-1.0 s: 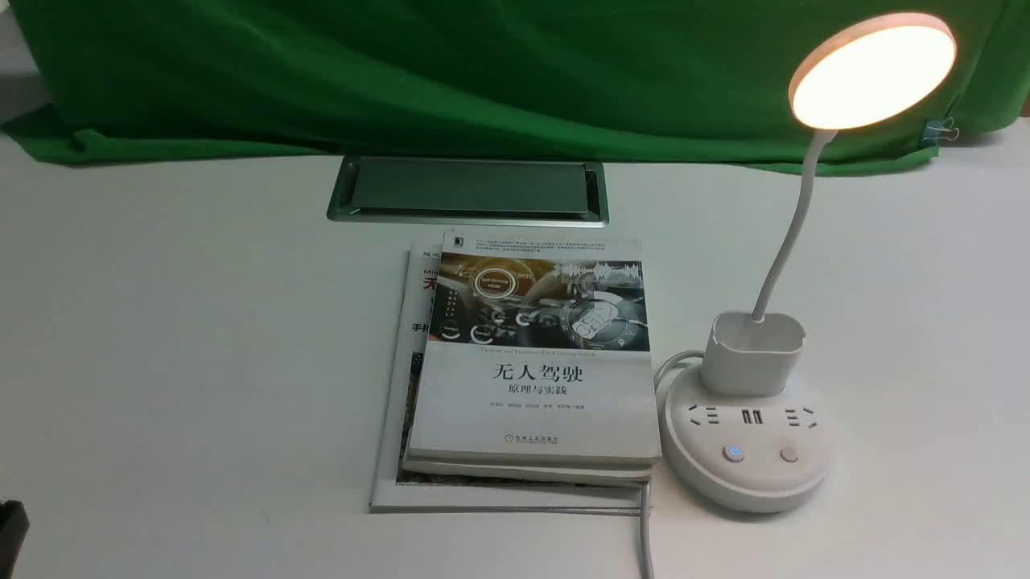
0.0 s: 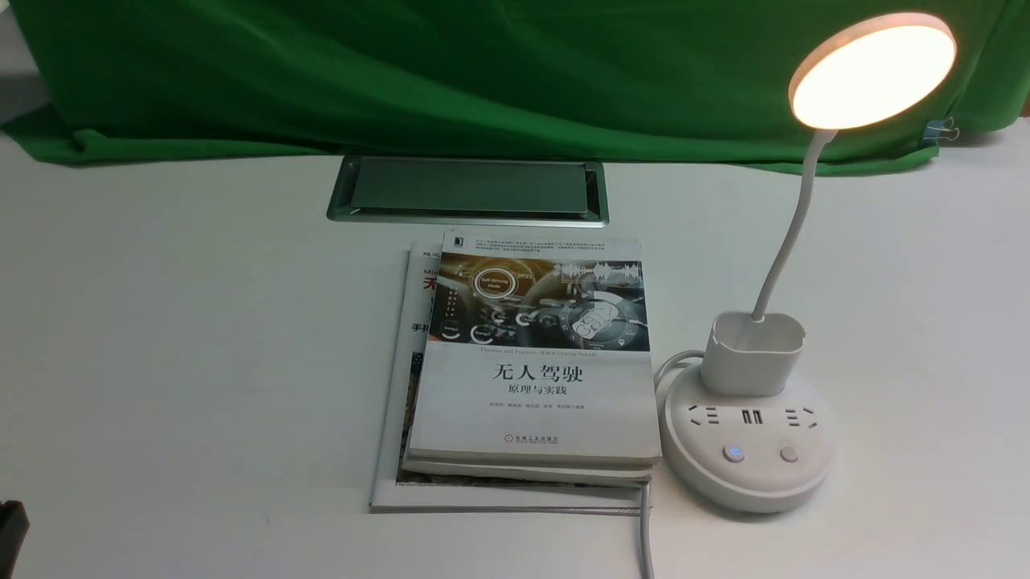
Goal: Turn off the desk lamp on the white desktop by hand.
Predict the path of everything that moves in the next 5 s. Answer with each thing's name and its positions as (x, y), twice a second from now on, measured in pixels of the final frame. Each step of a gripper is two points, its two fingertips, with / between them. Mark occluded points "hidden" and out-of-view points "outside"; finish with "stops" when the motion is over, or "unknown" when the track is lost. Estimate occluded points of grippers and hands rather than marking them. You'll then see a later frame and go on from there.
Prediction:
robot's right gripper: outside outside outside (865, 455)/(870, 454) (798, 437)/(803, 436) (785, 449)/(789, 448) (851, 423)/(856, 422) (981, 399)/(986, 398) outside (883, 467)/(891, 465) (808, 455)/(812, 454)

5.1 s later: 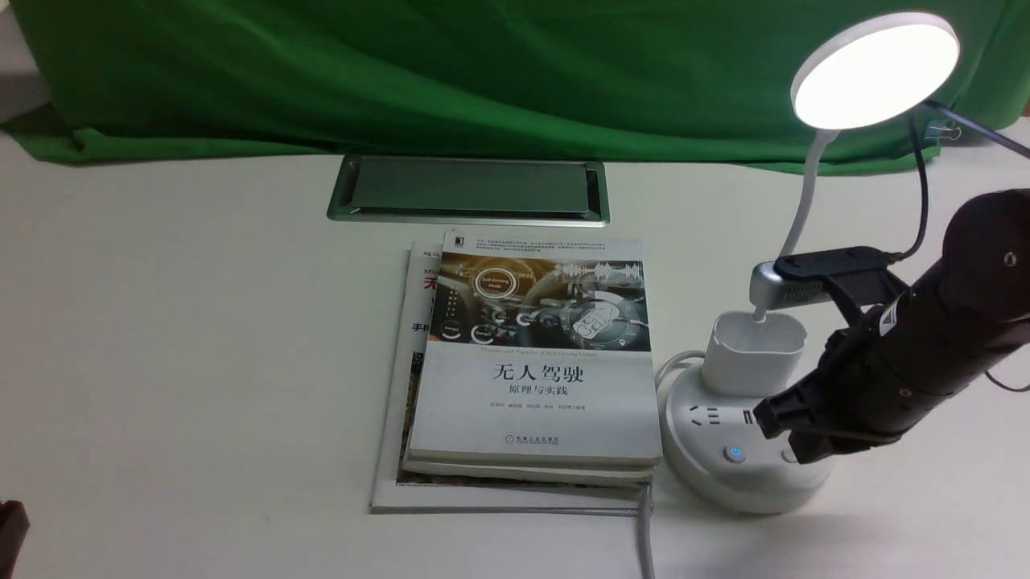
robot's right gripper: (800, 449)/(804, 448) (784, 458)/(788, 457) (785, 446)/(789, 445) (787, 428)/(792, 426) (785, 449)/(788, 448) (801, 429)/(806, 428) (915, 475)/(920, 474) outside outside stops

